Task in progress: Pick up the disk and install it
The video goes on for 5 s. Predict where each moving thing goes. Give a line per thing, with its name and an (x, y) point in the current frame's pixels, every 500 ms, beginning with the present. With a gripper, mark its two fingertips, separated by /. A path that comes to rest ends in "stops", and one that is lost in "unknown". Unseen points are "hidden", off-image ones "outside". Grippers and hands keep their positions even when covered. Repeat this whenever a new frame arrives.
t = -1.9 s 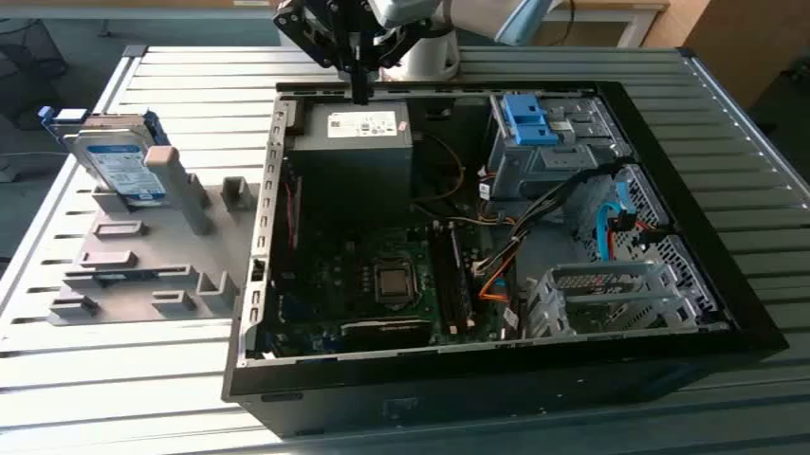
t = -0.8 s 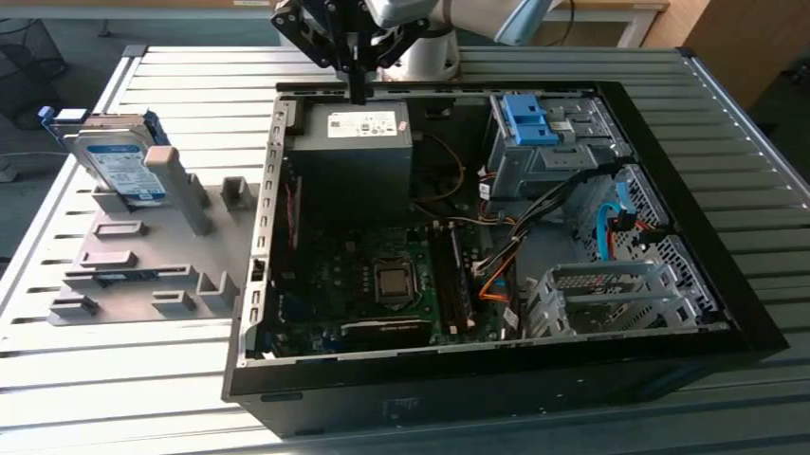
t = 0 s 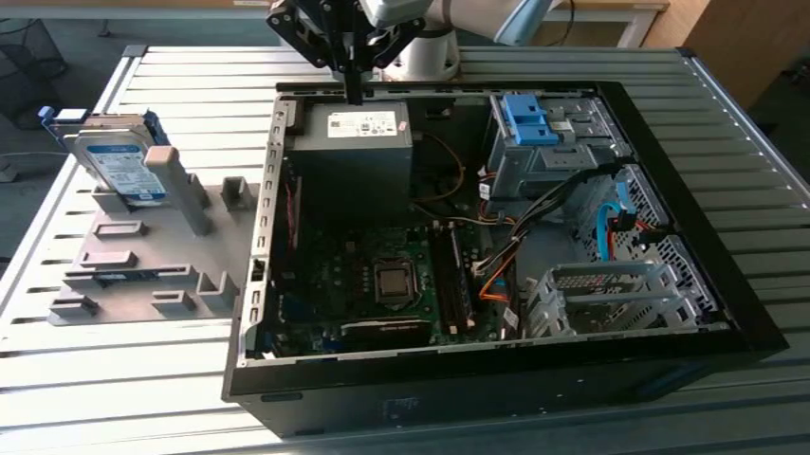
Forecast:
gripper: (363, 101)/(363, 101) (362, 101)/(361, 101) (362, 101)/(361, 101) (360, 101)/(359, 101) (358, 101)/(357, 101) (356, 101)/(355, 101) (354, 101)/(354, 101) (353, 101)/(352, 101) stops

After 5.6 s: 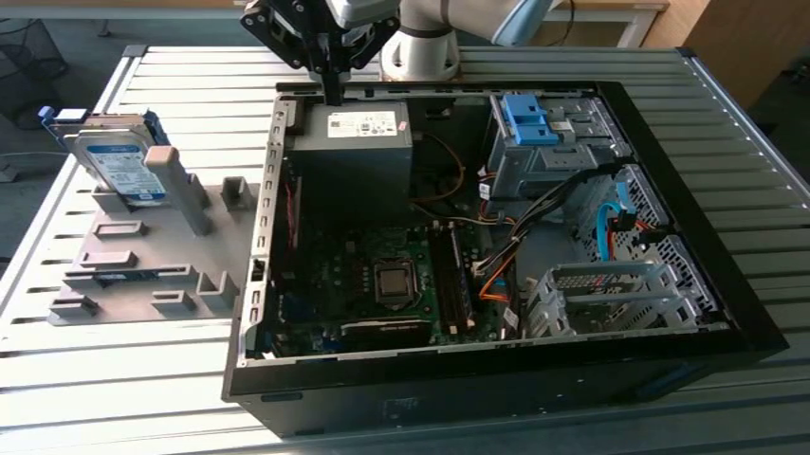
gripper: (343, 102)/(343, 102) (341, 102)/(340, 102) (338, 102)/(338, 102) (335, 102)/(335, 102) (332, 103)/(332, 103) (328, 103)/(328, 103) (323, 104)/(323, 104) (320, 104)/(319, 104) (318, 104)/(318, 104) stops

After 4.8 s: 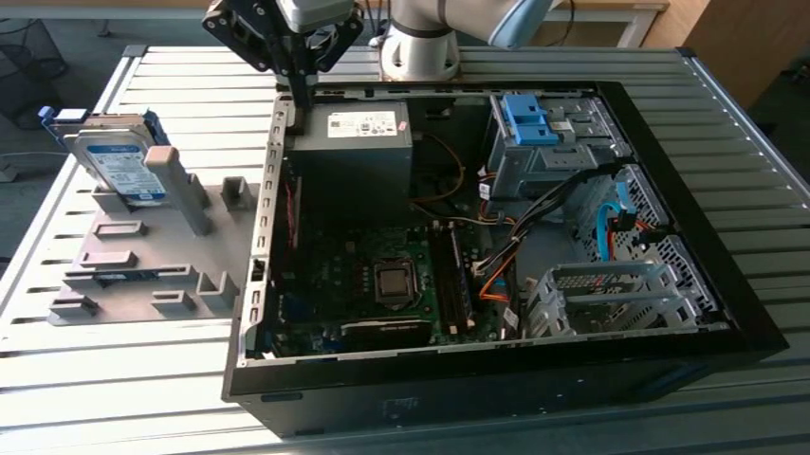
gripper: (313, 105)/(313, 105) (312, 105)/(312, 105) (310, 105)/(309, 105) (307, 105)/(306, 105) (304, 105)/(303, 105) (301, 105)/(300, 105) (298, 105)/(297, 105) (294, 106)/(293, 106) (290, 106)/(290, 106) (287, 106)/(286, 106) (283, 106)/(283, 106)

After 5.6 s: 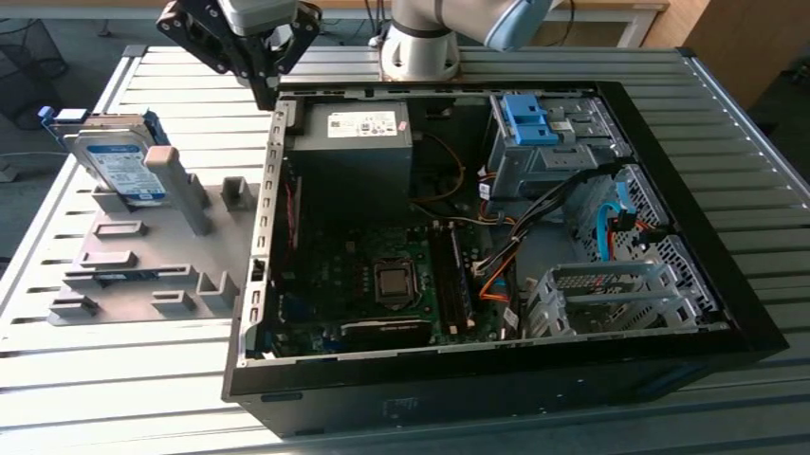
gripper: (279, 107)/(278, 107) (275, 107)/(274, 107) (270, 107)/(270, 107) (266, 107)/(265, 107) (261, 108)/(260, 108) (254, 109)/(253, 109) (246, 109)/(245, 109) (239, 109)/(238, 109) (234, 110)/(234, 110) (230, 110)/(230, 110) (227, 111)/(226, 111)

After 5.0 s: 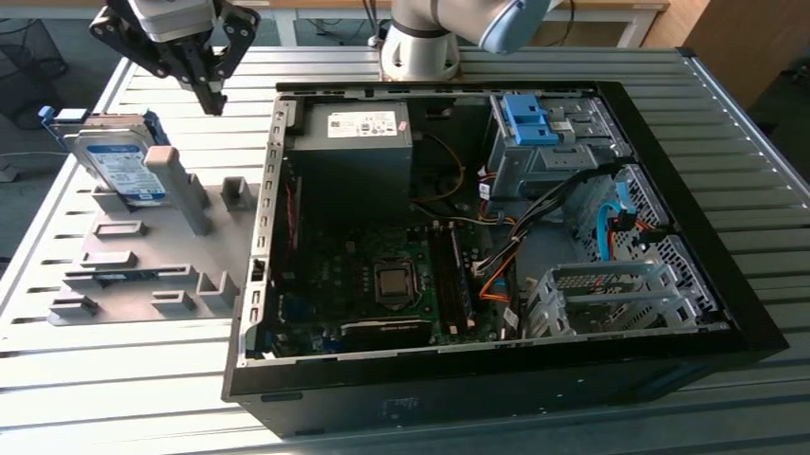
gripper: (227, 111)/(226, 111) (223, 111)/(222, 111) (219, 112)/(219, 112) (215, 112)/(214, 112) (211, 112)/(210, 112) (207, 113)/(206, 113) (202, 113)/(201, 113) (196, 114)/(196, 114) (191, 114)/(191, 114) (186, 114)/(186, 114) (181, 115)/(181, 115)

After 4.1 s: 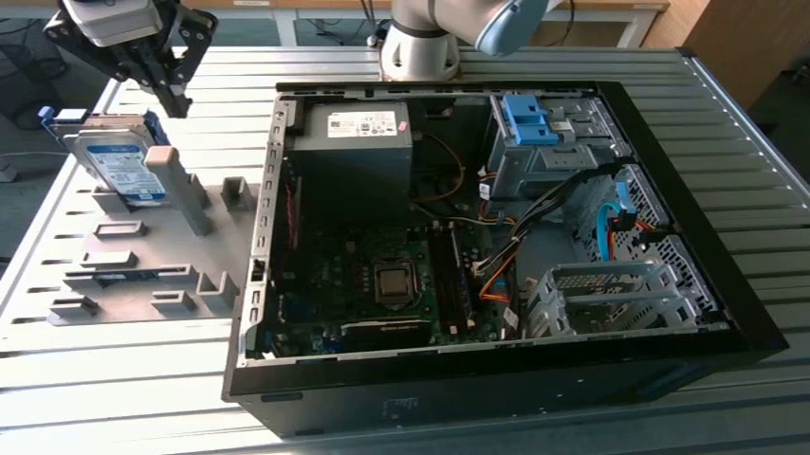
gripper: (190, 114)/(190, 114) (185, 114)/(185, 114) (180, 115)/(180, 115) (175, 115)/(175, 115) (171, 115)/(170, 115) (167, 116)/(166, 116) (161, 116)/(160, 116) (157, 113)/(156, 113) (153, 107)/(153, 107) (144, 102)/(143, 102) (135, 100)/(134, 100)

